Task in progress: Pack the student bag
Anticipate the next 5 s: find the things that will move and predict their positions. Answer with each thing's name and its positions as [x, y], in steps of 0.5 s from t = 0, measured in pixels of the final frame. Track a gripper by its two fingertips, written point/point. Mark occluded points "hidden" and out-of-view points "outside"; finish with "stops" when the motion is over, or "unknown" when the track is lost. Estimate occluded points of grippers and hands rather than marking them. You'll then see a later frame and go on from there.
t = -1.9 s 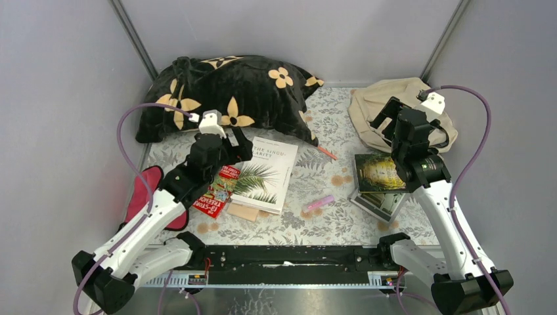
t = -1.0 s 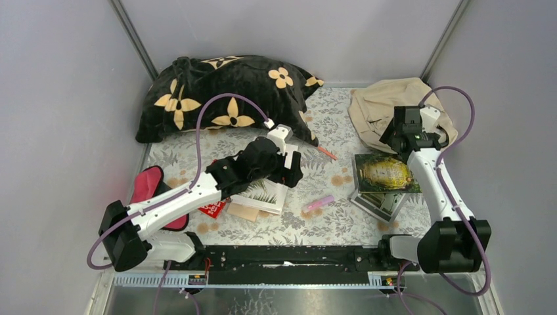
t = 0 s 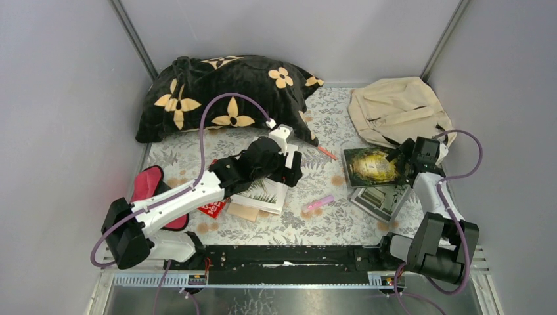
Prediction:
beige backpack: [401, 114] [401, 114] [401, 114] [400, 114] [395, 111] [383, 100] [350, 112] stops
green and gold book: [376, 166] [365, 164] [364, 164] [364, 164] [364, 164] [364, 164] [359, 167] stops
robot's left gripper: [280, 166]/[303, 177] [281, 169]/[304, 179] [282, 170]/[304, 180] [284, 167]/[306, 178] [284, 166]/[306, 177] [283, 166]/[305, 176] [283, 161]/[306, 172] [282, 151]/[306, 162] [297, 135]/[318, 151] [320, 134]/[335, 149] [311, 135]/[328, 147]
robot's right gripper: [390, 159]/[406, 177] [375, 167]/[391, 184] [384, 152]/[400, 171] [398, 133]/[412, 153] [400, 136]/[400, 137] [377, 91]/[377, 91] [332, 105]/[332, 105] [332, 86]/[346, 96] [360, 125]/[377, 138] [375, 141]/[391, 156] [354, 156]/[369, 170]

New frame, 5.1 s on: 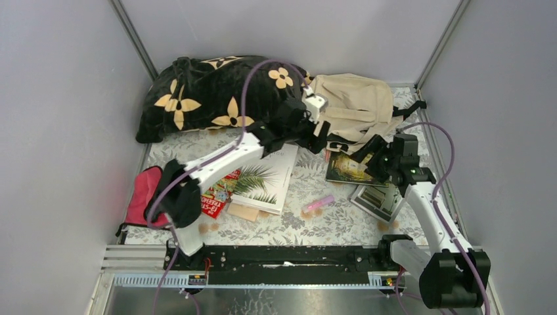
white palm-leaf book: [265, 175] [265, 175] [265, 175] [270, 174] [272, 174] [273, 169] [276, 162] [282, 151] [281, 147] [276, 121] [273, 103]
robot's left gripper: [308, 132]/[326, 144] [243, 154]/[265, 153] [235, 172]/[255, 167] [248, 177]/[265, 172] [251, 179]/[268, 174] [253, 176]/[269, 171] [252, 162]/[269, 158] [246, 141]/[258, 138] [266, 144]/[270, 137] [268, 122]/[269, 118] [256, 97]/[257, 92]
robot's right gripper: [350, 156]/[365, 169] [309, 163]/[325, 173] [291, 173]/[307, 183] [280, 166]/[293, 178] [284, 171]/[293, 180] [279, 163]/[284, 170] [281, 164]/[286, 167] [293, 156]/[294, 158] [291, 147]/[289, 151] [303, 123]/[304, 133] [318, 125]/[319, 136]

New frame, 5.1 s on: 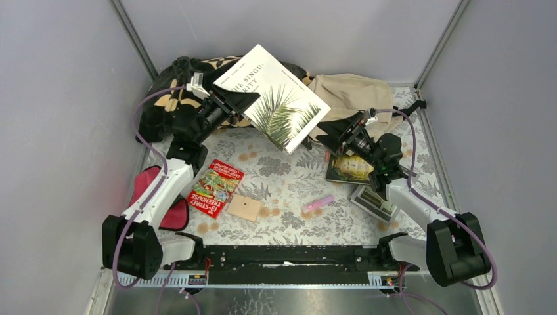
white palm-leaf book: [272, 98] [274, 98] [273, 99] [274, 99] [291, 101] [332, 110] [397, 133] [405, 142] [400, 144] [376, 150] [353, 151]
robot's left gripper: [259, 97]/[260, 92] [260, 95]/[260, 90] [259, 96]/[258, 90] [261, 99]/[261, 93] [276, 100]/[277, 95] [306, 107]/[321, 104] [315, 143]/[331, 154] [324, 132]/[337, 142] [331, 132]/[334, 134] [335, 109]/[335, 109] [342, 89]/[342, 89]
robot's right gripper: [318, 123]/[317, 135] [317, 121]/[313, 131] [314, 124]/[306, 129] [304, 117]/[298, 124] [303, 113]/[302, 117] [343, 118]/[346, 124] [398, 140]/[405, 147] [402, 148]/[410, 155] [402, 150]/[409, 158] [375, 154]/[382, 161] [348, 156]/[353, 163]

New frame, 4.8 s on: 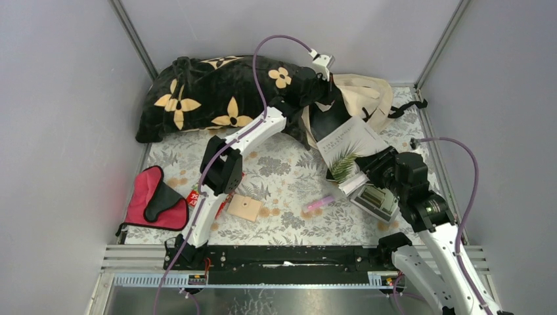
white palm-leaf book: [356, 155] [349, 146] [351, 133] [352, 117] [345, 109] [341, 106] [340, 112] stops
robot's right gripper: [357, 159]/[362, 165] [338, 152]/[342, 159] [355, 134]/[358, 142] [360, 116]/[362, 124] [347, 113]/[348, 119] [341, 101]/[343, 112] [340, 111]/[346, 131] [343, 120]/[345, 126] [339, 114]/[348, 133] [348, 125]/[361, 142] [359, 156]/[373, 168]

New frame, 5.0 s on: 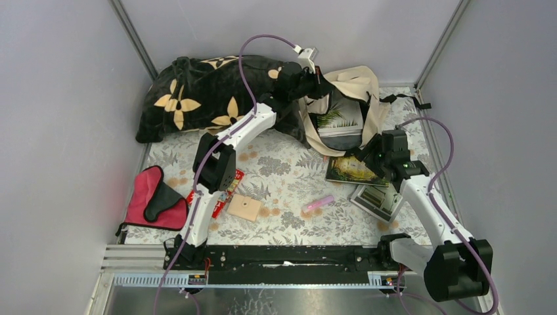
green and gold book: [359, 167] [359, 167] [359, 167] [356, 165] [357, 159] [373, 148] [350, 135] [319, 142] [307, 149] [292, 114] [293, 85]
robot's left gripper: [332, 84]/[332, 84] [321, 96]/[339, 101] [312, 115]/[329, 122] [314, 136]/[330, 140] [315, 137]/[330, 141] [305, 107]/[322, 113] [299, 110]/[311, 120] [301, 123]/[306, 135] [311, 146]/[311, 146] [289, 109]/[290, 108] [289, 76]/[289, 75]
robot's right gripper: [357, 155]/[370, 166] [381, 157]/[401, 174] [380, 167]/[394, 186] [376, 164]/[383, 179] [379, 163]/[380, 164] [403, 146]/[405, 148] [379, 123]/[381, 124] [345, 134]/[346, 134] [332, 136]/[332, 135] [336, 117]/[346, 125] [324, 114]/[325, 120]

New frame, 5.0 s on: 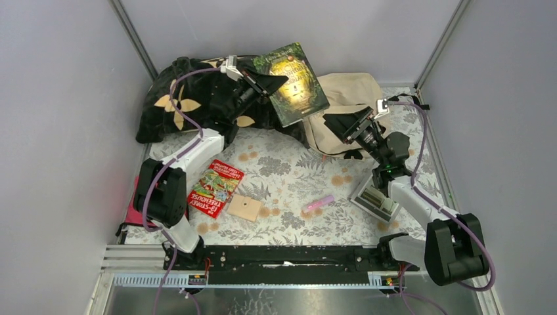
green and gold book: [292, 84] [305, 87] [312, 93] [383, 101] [410, 149] [410, 144] [411, 144] [388, 150] [358, 149] [342, 143] [340, 135]
robot's left gripper: [287, 76]/[287, 74] [300, 82]/[300, 80] [305, 87]/[305, 86] [310, 85]/[325, 89] [336, 150]/[348, 169] [336, 144]/[344, 154] [342, 140]/[343, 141] [336, 109]/[336, 109] [337, 87]/[337, 87] [340, 88]/[340, 88] [341, 88]/[341, 88]
robot's right gripper: [325, 114]/[326, 120] [320, 109]/[317, 111] [317, 107]/[316, 107] [387, 112]/[388, 114] [409, 153]/[412, 155] [409, 150]/[411, 153] [410, 149]/[413, 152] [389, 155]/[392, 157] [358, 158]/[359, 160] [350, 145]/[351, 147] [343, 141]/[343, 144]

